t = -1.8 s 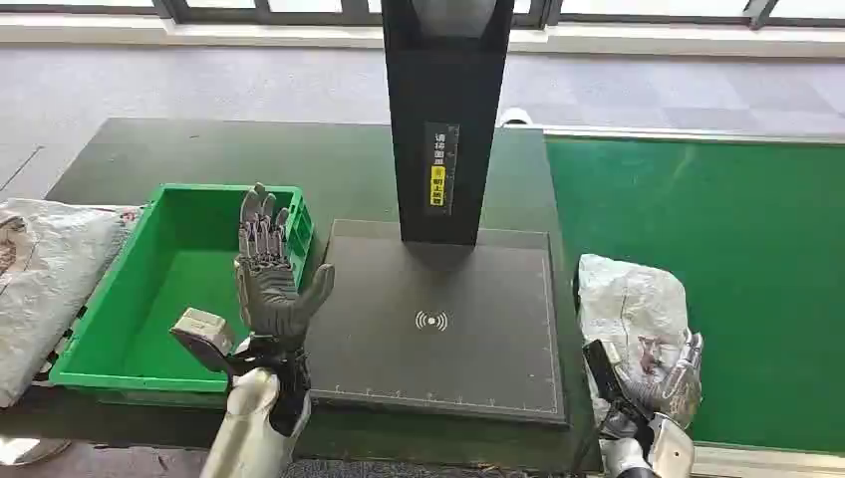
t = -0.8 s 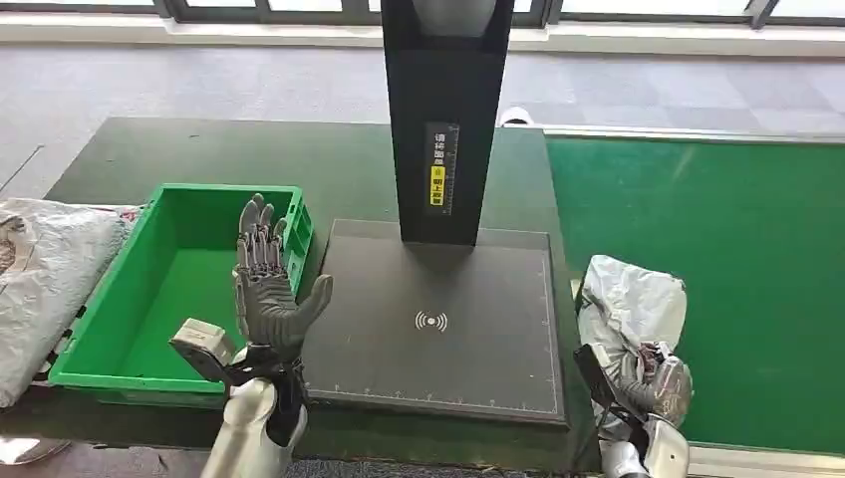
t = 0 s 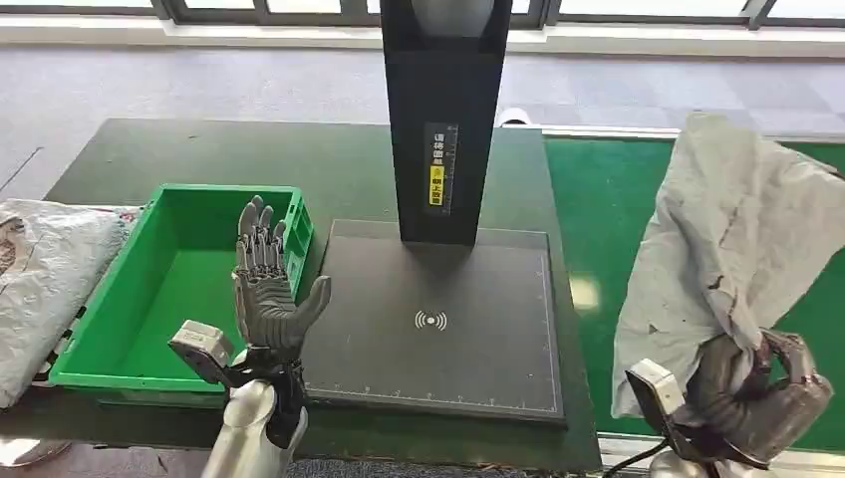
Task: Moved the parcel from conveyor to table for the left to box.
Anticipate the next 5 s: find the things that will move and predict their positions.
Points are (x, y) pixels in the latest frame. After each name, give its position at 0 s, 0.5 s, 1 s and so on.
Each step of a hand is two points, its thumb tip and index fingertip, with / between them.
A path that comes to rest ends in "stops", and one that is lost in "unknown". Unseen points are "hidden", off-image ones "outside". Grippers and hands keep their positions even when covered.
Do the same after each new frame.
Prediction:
plain white plastic parcel: (713, 257) (494, 285) (449, 314) (446, 318) (452, 322) (457, 327) (460, 334) (464, 338) (468, 339) (468, 343) (459, 340)
white parcel with red and black print: hidden hidden hidden hidden hidden hidden (842, 341) (841, 344) (839, 350) (838, 356) (836, 360)
left robot hand: (323, 280)/(257, 198) (326, 281)/(260, 198) (326, 281)/(260, 198) (326, 281)/(260, 198) (366, 297)/(306, 205) (392, 309)/(339, 212) (400, 316)/(350, 216) (429, 339)/(416, 250) (466, 353)/(474, 289) (480, 361)/(486, 326) (476, 352)/(479, 330)
right robot hand: (720, 343)/(766, 335) (522, 321)/(545, 302) (479, 333)/(499, 309) (477, 335)/(495, 312) (482, 330)/(511, 291) (495, 331)/(532, 274) (523, 341)/(560, 263) (588, 355)/(666, 248) (631, 349)/(775, 242) (625, 318)/(808, 244) (618, 303)/(810, 247)

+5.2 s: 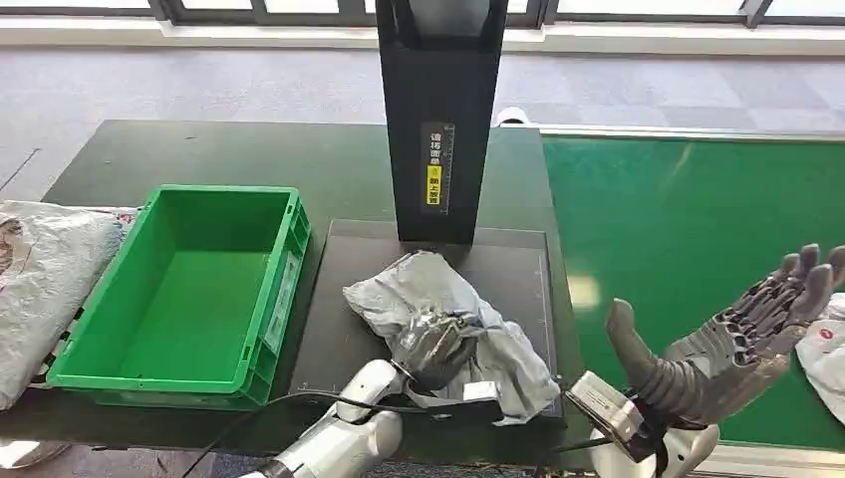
plain white plastic parcel: (453, 335) (364, 297) (275, 258) (223, 252) (227, 274) (236, 276) (250, 297) (256, 304) stops
white parcel with red and black print: (836, 362) (834, 365) (833, 368) (830, 370) (826, 372) (821, 373) (816, 373) (809, 374) (804, 375) (796, 375) (788, 375)
left robot hand: (473, 343)/(474, 321) (379, 293)/(373, 276) (285, 242)/(272, 231) (225, 227)/(195, 203) (209, 248)/(136, 194) (198, 242)/(76, 187) (210, 233)/(56, 187) (235, 230)/(78, 180) (293, 302)/(211, 182) (317, 337)/(264, 195) (323, 337)/(273, 199)
right robot hand: (618, 304)/(811, 248) (622, 316)/(814, 262) (626, 328)/(817, 277) (626, 335)/(815, 285) (619, 334)/(805, 283) (615, 333)/(793, 282) (615, 333)/(786, 285) (617, 333)/(782, 287) (609, 324)/(721, 276) (665, 324)/(763, 281) (709, 335)/(821, 304)

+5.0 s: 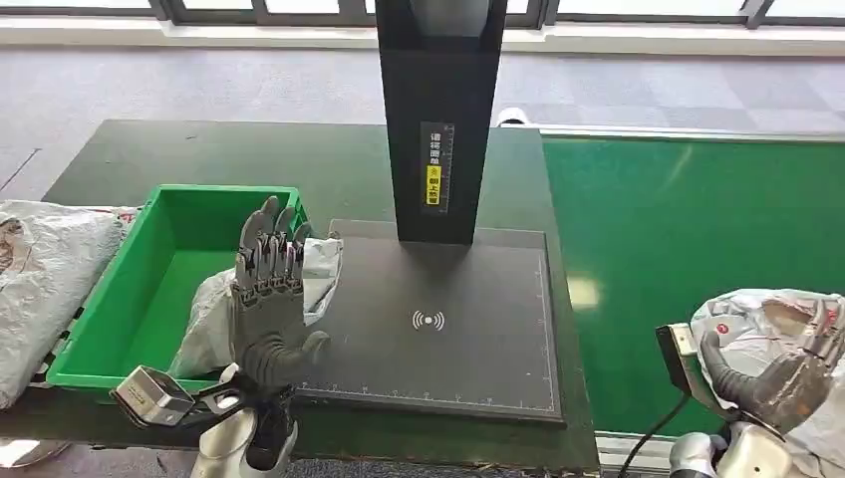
white parcel with red and black print: (788, 375) (781, 375) (775, 376) (770, 376) (771, 376) (771, 374) (747, 257) (779, 218) (597, 230) (548, 247) (499, 264)
left robot hand: (323, 337)/(273, 199) (330, 335)/(281, 200) (333, 335)/(284, 201) (335, 335)/(285, 202) (337, 337)/(283, 201) (335, 335)/(280, 199) (330, 329)/(273, 198) (338, 331)/(285, 202) (339, 329)/(285, 202) (337, 331)/(280, 201) (334, 334)/(275, 201)
right robot hand: (709, 335)/(821, 304) (749, 363)/(836, 359) (744, 380)/(819, 376) (729, 393)/(795, 384) (716, 384)/(763, 378) (723, 379)/(766, 370) (747, 308)/(784, 293) (792, 333)/(832, 314) (625, 297)/(655, 271) (566, 310)/(593, 284) (508, 322)/(532, 297)

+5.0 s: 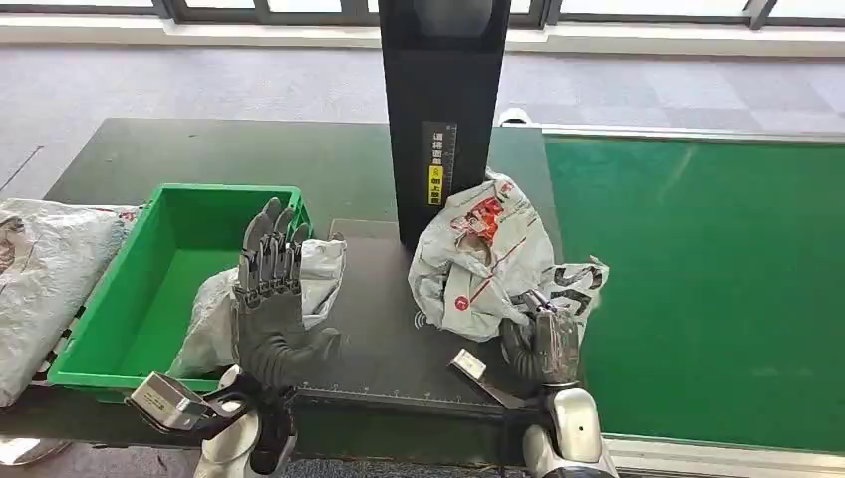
white parcel with red and black print: (499, 264) (495, 266) (487, 270) (490, 300) (490, 302) (490, 302) (490, 302) (493, 309) (494, 314) (495, 319) (493, 323)
left robot hand: (334, 334)/(275, 201) (333, 333)/(275, 201) (340, 331)/(280, 202) (354, 329)/(293, 205) (379, 329)/(318, 209) (444, 325)/(411, 222) (449, 327)/(421, 228) (449, 341)/(447, 262) (452, 348)/(458, 291) (459, 352)/(460, 315) (462, 354)/(459, 331)
right robot hand: (508, 322)/(532, 297) (494, 329)/(518, 297) (477, 334)/(529, 269) (494, 355)/(531, 259) (539, 357)/(569, 242) (558, 375)/(709, 244) (566, 333)/(750, 251) (582, 331)/(781, 254) (599, 332)/(804, 262) (615, 335)/(822, 275) (627, 338)/(836, 285)

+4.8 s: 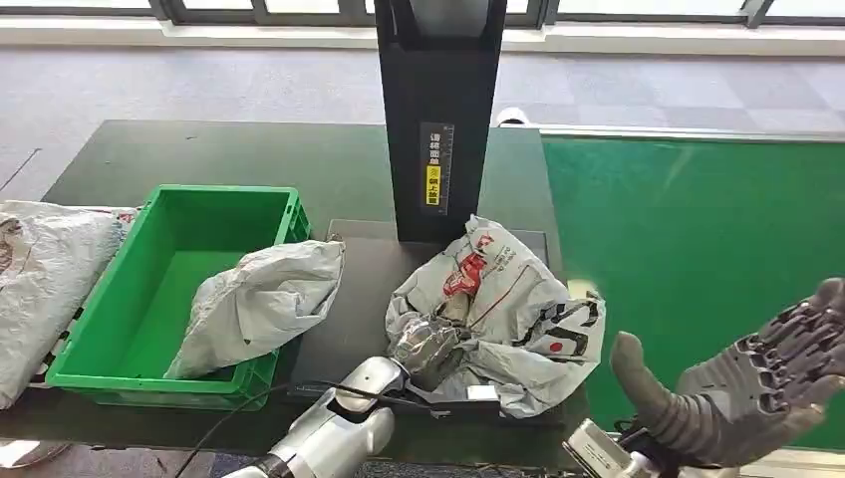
white parcel with red and black print: (495, 322) (490, 325) (488, 326) (465, 288) (396, 249) (331, 218) (283, 218) (234, 218) (223, 229) (220, 243) (218, 257)
left robot hand: (462, 354)/(461, 330) (462, 354)/(456, 331) (461, 354)/(454, 330) (452, 289)/(446, 268) (351, 269)/(337, 245) (263, 250)/(242, 225) (226, 232)/(204, 213) (188, 215)/(166, 201) (185, 218)/(144, 192) (190, 226)/(127, 185) (194, 233)/(109, 177)
right robot hand: (625, 337)/(833, 283) (631, 339)/(841, 289) (644, 341)/(843, 316) (652, 343)/(843, 326) (662, 340)/(843, 331) (668, 337)/(843, 333) (662, 334)/(843, 323) (656, 331)/(843, 312) stops

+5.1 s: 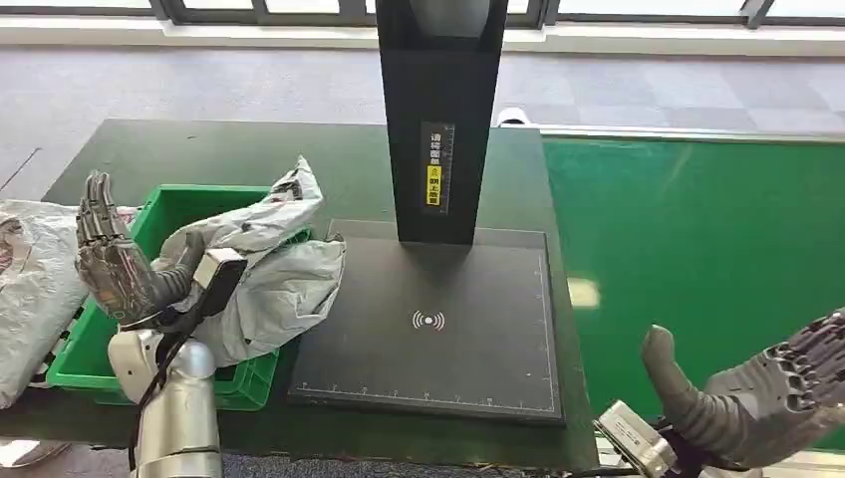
white plastic parcel: hidden hidden hidden hidden hidden hidden (842, 300) (841, 303) (839, 308) (836, 312) (833, 317)
left robot hand: (195, 235)/(106, 176) (198, 226)/(90, 178) (172, 214)/(41, 198) (267, 237)/(160, 152) (351, 267)/(268, 149) (421, 325)/(371, 199) (442, 339)/(410, 213) (451, 348)/(423, 223) (459, 363)/(431, 238) (464, 375)/(436, 250) (459, 376)/(428, 251)
right robot hand: (657, 330)/(843, 312) (656, 330)/(843, 310) (653, 329)/(841, 307) (612, 315)/(736, 259) (532, 302)/(629, 231) (574, 310)/(655, 249) (658, 330)/(753, 287) (680, 332)/(785, 299) (657, 321)/(767, 291) (633, 314)/(745, 284) (603, 317)/(708, 275)

